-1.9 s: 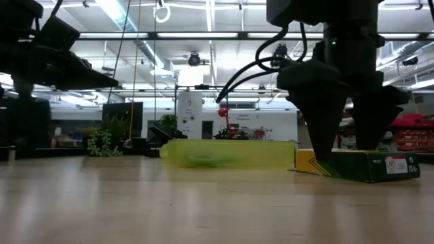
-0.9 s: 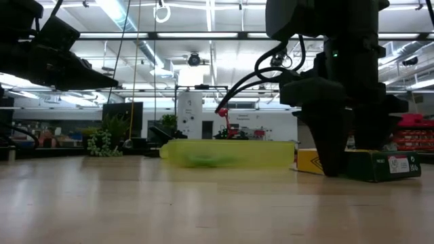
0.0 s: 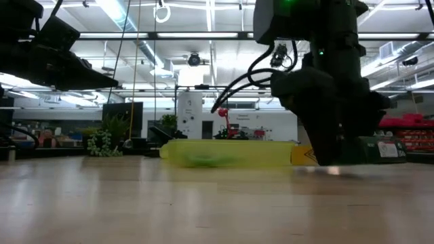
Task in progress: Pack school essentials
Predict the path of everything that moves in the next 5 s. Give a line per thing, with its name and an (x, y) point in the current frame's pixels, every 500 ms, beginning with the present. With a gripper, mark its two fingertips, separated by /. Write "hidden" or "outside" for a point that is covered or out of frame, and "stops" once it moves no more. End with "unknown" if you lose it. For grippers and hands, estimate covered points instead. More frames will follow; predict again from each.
green and yellow crayon box: (347, 151) (307, 125) (283, 117) (270, 120) (257, 122) (252, 121) (243, 128) (252, 139) (255, 145) (256, 149) (257, 153)
robot's right gripper: (325, 164)/(355, 163) (281, 128)/(311, 135) (263, 122)/(291, 129) (255, 125)/(278, 131) (248, 126)/(261, 129) (250, 127)/(253, 126) (244, 135)/(237, 128) (256, 147)/(245, 139) (259, 147)/(242, 137) (257, 137)/(248, 130) (274, 126)/(279, 122)

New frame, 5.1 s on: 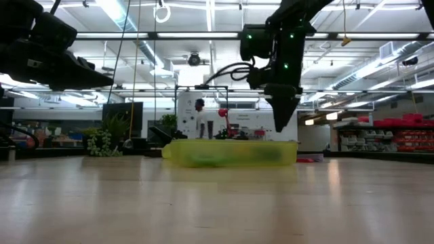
small red eraser: (303, 160) (303, 160) (303, 160) (302, 159) (299, 157) (296, 154) (291, 149) (277, 130) (255, 110) (245, 110) (258, 136)
robot's right gripper: (278, 130)/(283, 125) (293, 144)/(306, 141) (295, 157)/(308, 155) (297, 160)/(309, 157) (300, 165)/(307, 164) (298, 160)/(302, 160) (292, 148)/(296, 147) (280, 130)/(284, 129) (260, 110)/(264, 110) (242, 103)/(246, 104) (261, 130)/(264, 131)

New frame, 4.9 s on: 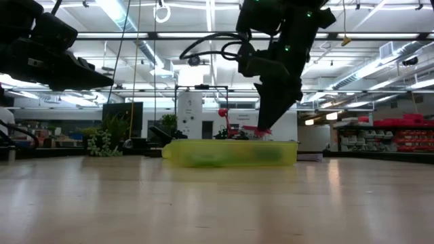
small red eraser: (257, 129) (262, 162) stops
pale purple notepad: (307, 157) (307, 157) (307, 157) (307, 157) (307, 157) (307, 157) (307, 157) (307, 157) (290, 142) (269, 124) (247, 110)
robot's right gripper: (261, 129)/(264, 129) (265, 132)/(269, 132) (283, 128)/(286, 127) (306, 150)/(303, 142) (311, 160)/(308, 151) (310, 160)/(307, 150) (310, 159)/(308, 153) (310, 157)/(309, 157) (302, 146)/(302, 146) (276, 118)/(276, 118) (253, 105)/(253, 105)

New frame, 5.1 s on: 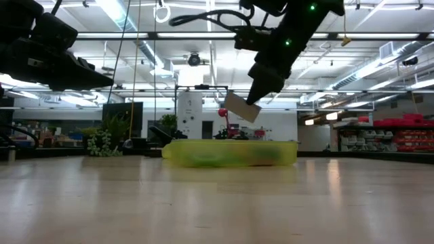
pale purple notepad: (242, 108) (230, 105) (218, 103) (208, 119) (208, 144) (210, 153) stops
robot's right gripper: (249, 102)/(249, 102) (240, 94)/(240, 94) (230, 98)/(230, 98) (215, 113)/(215, 113) (222, 134)/(223, 132) (225, 100)/(228, 98) (235, 73)/(237, 76) (275, 55)/(276, 58) (306, 34)/(306, 36) (322, 42)/(321, 45) (327, 54)/(327, 57)

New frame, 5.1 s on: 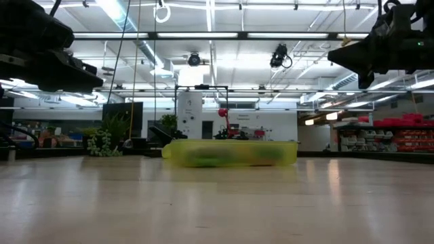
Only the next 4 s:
robot's right gripper: (327, 55)/(327, 58) (328, 71)/(327, 73) (329, 82)/(328, 84) stops

